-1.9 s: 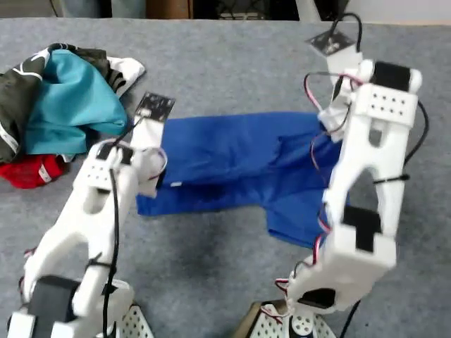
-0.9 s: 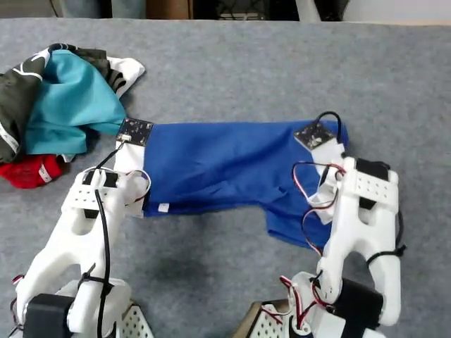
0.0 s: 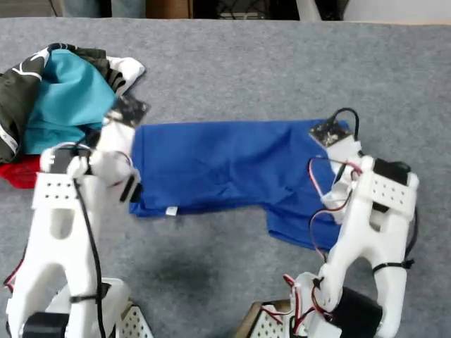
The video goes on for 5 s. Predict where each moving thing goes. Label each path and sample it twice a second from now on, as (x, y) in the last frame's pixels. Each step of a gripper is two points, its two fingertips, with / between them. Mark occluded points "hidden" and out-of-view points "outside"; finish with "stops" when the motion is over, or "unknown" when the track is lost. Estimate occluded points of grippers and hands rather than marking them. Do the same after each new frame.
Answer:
blue T-shirt: (252, 174) (252, 174) (251, 178) (250, 181) (250, 183) (252, 178) stops
left gripper: (116, 192)/(137, 195) (131, 165)/(148, 163) (136, 172)/(147, 170) (138, 172)/(148, 171) (139, 170)/(148, 170) (141, 169)/(149, 169) (141, 159)/(149, 159) (139, 168)/(148, 168) (138, 185)/(147, 185) (139, 196)/(148, 196) (141, 188)/(151, 189)
right gripper: (336, 219)/(350, 214) (289, 174)/(300, 170) (281, 203)/(291, 200) (296, 188)/(306, 186) (317, 162)/(326, 160) (323, 140)/(332, 139) (340, 130)/(349, 128) (351, 146)/(359, 145) (345, 197)/(353, 194) (342, 236)/(350, 232) (339, 242)/(350, 233)

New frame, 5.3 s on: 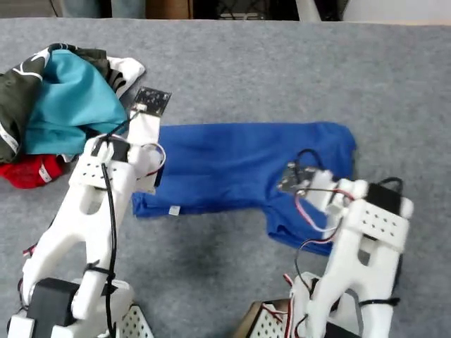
blue T-shirt: (252, 176) (252, 176) (251, 175) (246, 170) (240, 166) stops
left gripper: (147, 186)/(156, 187) (141, 188)/(149, 189) (137, 188)/(145, 190) (137, 186)/(146, 188) (137, 190)/(146, 192) (133, 193)/(142, 194) (123, 188)/(143, 186) (113, 182)/(147, 176) (117, 176)/(147, 173) (124, 181)/(153, 179) (142, 180)/(152, 180)
right gripper: (328, 244)/(341, 227) (326, 241)/(333, 232) (323, 231)/(327, 226) (317, 196)/(322, 192) (303, 154)/(313, 148) (318, 129)/(334, 123) (352, 133)/(368, 130) (377, 150)/(392, 149) (377, 150)/(392, 149) (377, 150)/(392, 149) (384, 136)/(398, 136)

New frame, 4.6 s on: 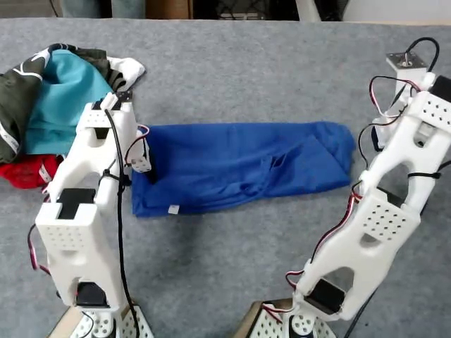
blue T-shirt: (238, 165) (240, 164) (252, 163) (276, 161) (290, 156) (293, 154) stops
left gripper: (125, 183)/(154, 181) (146, 180)/(152, 180) (177, 156)/(182, 156) (239, 151)/(244, 152) (294, 156)/(300, 158) (309, 155)/(322, 154) (252, 112)/(268, 111) (181, 100)/(194, 99) (175, 169)/(186, 169) (173, 186)/(184, 186) (174, 183)/(186, 183)
right gripper: (377, 150)/(392, 149) (385, 132)/(400, 132) outside outside outside outside outside (302, 128)/(314, 124) (285, 148)/(297, 143) (317, 163)/(329, 159) (387, 182)/(399, 182)

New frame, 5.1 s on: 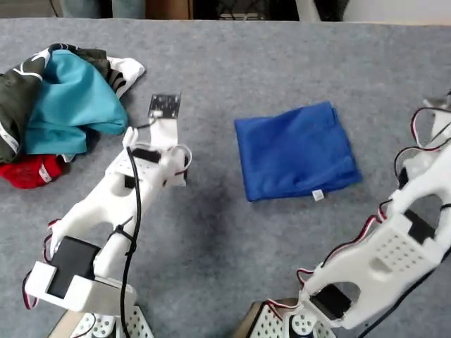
blue T-shirt: (294, 154) (294, 154) (295, 155) (295, 155) (296, 154) (304, 150) (339, 139) (373, 127) (387, 123) stops
left gripper: (175, 182)/(186, 182) (204, 158)/(215, 159) (233, 135)/(245, 136) (224, 112)/(236, 113) (176, 94)/(188, 94) (150, 99)/(163, 97) (93, 107)/(109, 102) (37, 114)/(55, 106) (14, 113)/(33, 104) (23, 120)/(33, 115) (14, 96)/(21, 93)
right gripper: (402, 186)/(414, 187) (388, 181)/(400, 182) (374, 176)/(386, 177) (354, 169)/(369, 171) (317, 174)/(337, 180) (331, 161)/(339, 162) (358, 141)/(367, 143) (386, 121)/(394, 124) (386, 97)/(404, 104) (380, 90)/(397, 97) (377, 87)/(395, 94)

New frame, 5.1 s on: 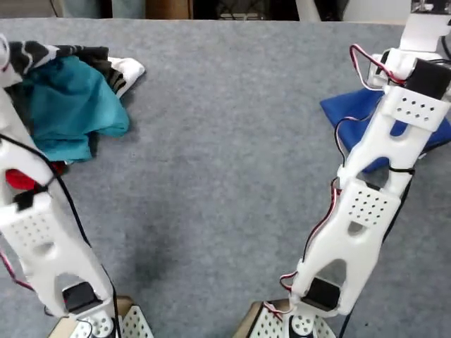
dark olive printed T-shirt: (39, 82) (161, 149) (225, 210) (225, 210) (236, 206) (250, 201) (264, 196) stops
teal shirt: (73, 110) (78, 125) (82, 120) stops
left gripper: (11, 87)/(17, 84) (180, 180)/(187, 177) (115, 165)/(145, 149) (35, 203)/(61, 183) (31, 213)/(57, 194) (45, 217)/(73, 200) (60, 220)/(90, 207) (63, 220)/(94, 206) stops
right gripper: (377, 87)/(395, 94) (377, 87)/(395, 94) (347, 82)/(366, 86) (249, 189)/(267, 181) (242, 198)/(260, 188) (257, 183)/(276, 173) (272, 168)/(293, 158) (240, 173)/(264, 162) (238, 180)/(265, 168) (243, 191)/(270, 177) (251, 182)/(267, 174)

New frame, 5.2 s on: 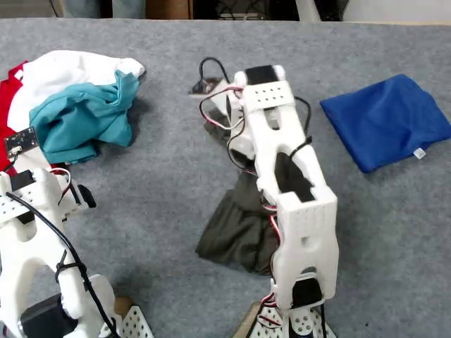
dark olive printed T-shirt: (264, 192) (264, 173) (290, 176) (316, 180) (316, 180) (316, 180) (316, 177) (311, 145) (289, 119) (249, 134) (233, 173)
left gripper: (64, 220)/(94, 206) (73, 212)/(104, 199) (154, 173)/(181, 162) (234, 134)/(258, 125) (247, 129)/(272, 111) (252, 132)/(260, 127) (254, 130)/(259, 126) (220, 82)/(226, 78) (139, 58)/(146, 55) (51, 77)/(59, 75) (55, 95)/(63, 93)
right gripper: (254, 170)/(261, 166) (282, 102)/(290, 99) (342, 125)/(350, 124) (402, 147)/(409, 149) (397, 154)/(404, 156) (393, 156)/(400, 158) (394, 153)/(401, 156) (411, 120)/(418, 123) (421, 101)/(428, 104) outside outside

